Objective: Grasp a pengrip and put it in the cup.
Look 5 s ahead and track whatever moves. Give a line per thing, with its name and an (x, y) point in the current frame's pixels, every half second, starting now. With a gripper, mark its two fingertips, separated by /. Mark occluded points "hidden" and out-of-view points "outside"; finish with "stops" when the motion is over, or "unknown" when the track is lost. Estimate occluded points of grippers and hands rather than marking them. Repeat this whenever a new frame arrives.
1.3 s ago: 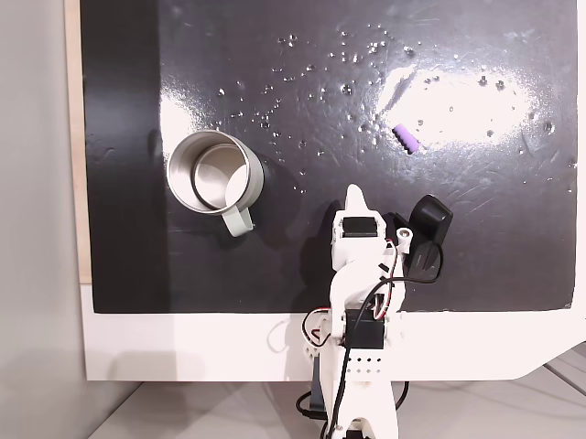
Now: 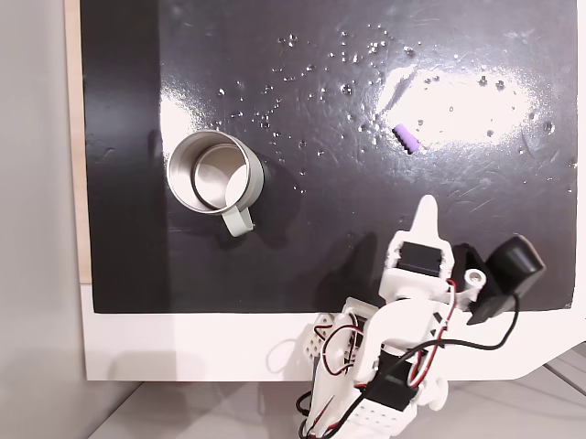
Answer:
gripper: (425, 199)/(426, 199) (462, 175)/(462, 175) (457, 148)/(457, 148) (424, 142)/(429, 146) (405, 144)/(427, 162) (397, 147)/(398, 148) (386, 136)/(387, 137) (307, 176)/(307, 176) (243, 154)/(243, 154) (196, 158)/(197, 157) (199, 159)/(242, 143)

